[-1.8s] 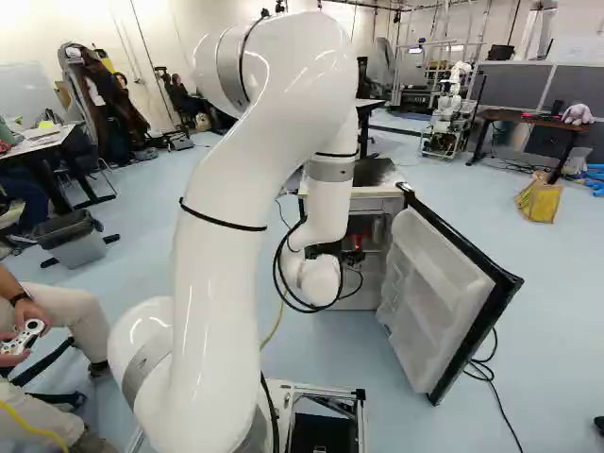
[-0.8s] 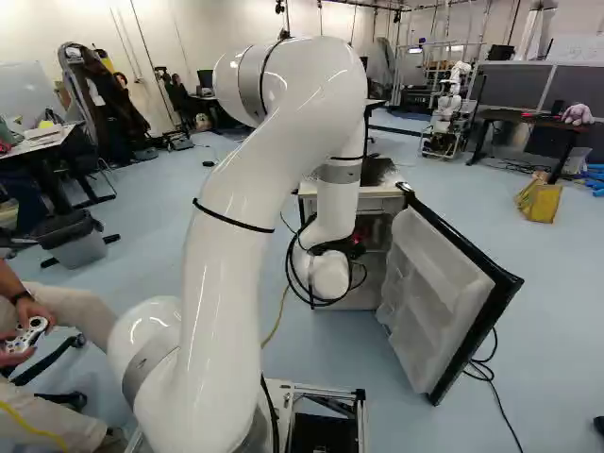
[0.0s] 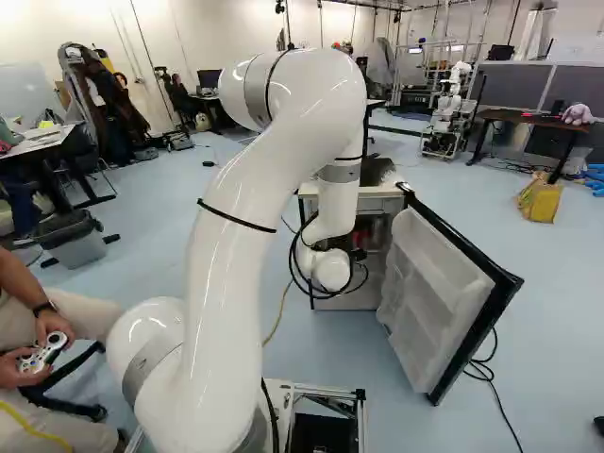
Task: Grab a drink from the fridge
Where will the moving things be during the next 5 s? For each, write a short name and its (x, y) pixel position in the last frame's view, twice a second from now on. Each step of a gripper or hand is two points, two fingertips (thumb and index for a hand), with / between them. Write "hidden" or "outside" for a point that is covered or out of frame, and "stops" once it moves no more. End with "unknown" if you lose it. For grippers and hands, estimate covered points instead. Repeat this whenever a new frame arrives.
gripper: (326, 235)/(361, 235) (330, 236)/(363, 236) (334, 237)/(366, 237) (337, 240)/(368, 240) stops
hand on the left: (36, 351)/(50, 368) (43, 351)/(57, 368) (50, 351)/(65, 368) stops
hand on the right: (42, 343)/(66, 347) (48, 343)/(74, 346) (54, 344)/(82, 345) stops

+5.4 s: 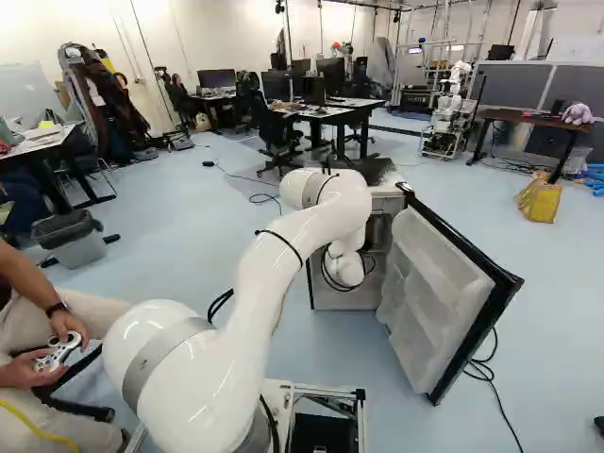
hand on the left: (54, 351)/(67, 368) (53, 351)/(66, 368) (53, 351)/(66, 368) (52, 352)/(66, 368) (52, 352)/(66, 368) (51, 353)/(66, 368) (48, 356)/(67, 369) stops
hand on the right: (63, 340)/(83, 348) (56, 342)/(82, 346) (55, 343)/(82, 346) (62, 337)/(82, 347) (60, 339)/(82, 347) (54, 344)/(81, 346) (54, 344)/(82, 346) (55, 343)/(82, 346) (54, 342)/(82, 347) stops

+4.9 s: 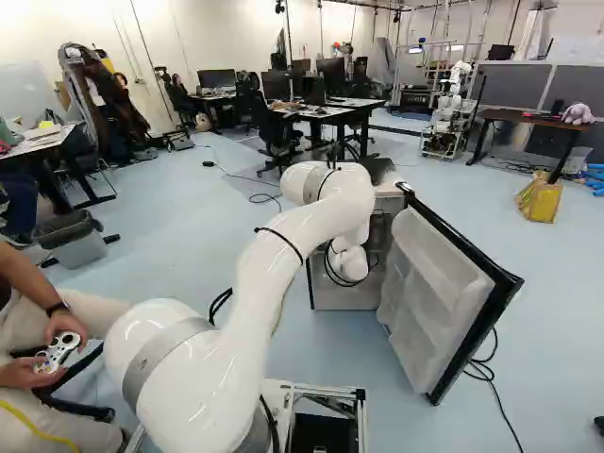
gripper: (348, 233)/(362, 233) (347, 235)/(361, 235) (345, 235)/(360, 235) (343, 234)/(358, 234) (340, 233)/(355, 233) (334, 230)/(350, 230) (330, 227)/(346, 227) (327, 222)/(344, 222) (325, 217)/(342, 217) (325, 213)/(342, 213) (324, 207)/(341, 207)

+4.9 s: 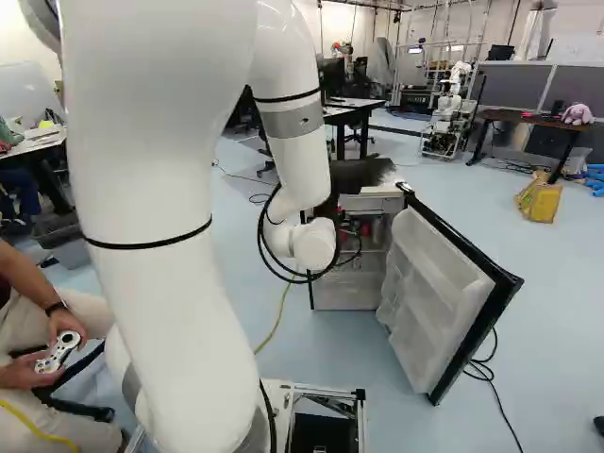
red soda can: hidden (334, 209) (335, 199) (334, 189) (335, 182) (336, 177) hidden hidden hidden hidden hidden
gripper: (324, 209)/(341, 209) (324, 201)/(342, 201) (326, 193)/(343, 193) (325, 183)/(343, 183) (326, 177)/(344, 177) (328, 172)/(345, 172) (330, 170)/(347, 170) (332, 170)/(348, 170) (334, 170)/(349, 170) stops

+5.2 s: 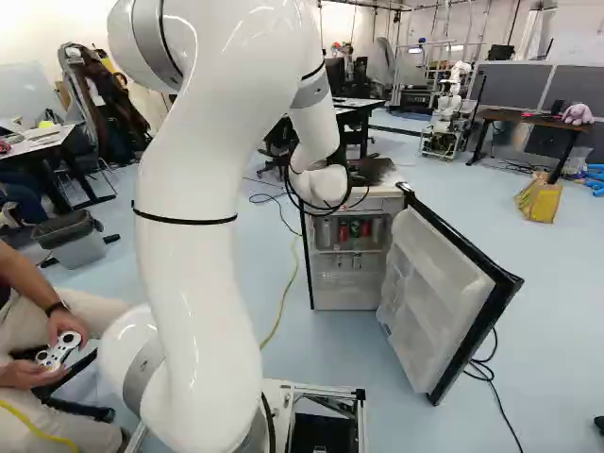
gripper: (333, 170)/(354, 170) (326, 170)/(360, 170) (321, 168)/(359, 168) (319, 167)/(363, 168) (327, 168)/(378, 171) (345, 169)/(399, 175) (365, 172)/(421, 179) (386, 175)/(442, 183) (404, 184)/(461, 193) (422, 195)/(480, 205) (439, 202)/(501, 216)
hand on the left: (44, 367)/(65, 369) (46, 367)/(65, 369) (50, 355)/(64, 368) stops

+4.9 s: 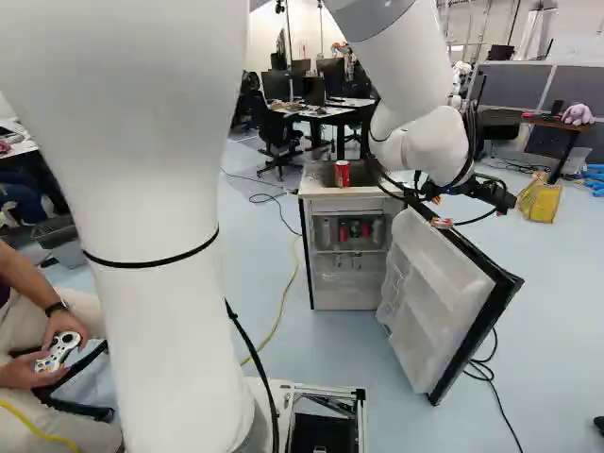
gripper: (436, 200)/(496, 213) (453, 208)/(517, 225) (457, 209)/(518, 229) (460, 210)/(518, 233) (466, 215)/(521, 239) (474, 219)/(526, 243) (473, 223)/(525, 247) (473, 226)/(524, 251) (473, 230)/(523, 255) (471, 233)/(521, 259) (465, 236)/(516, 262)

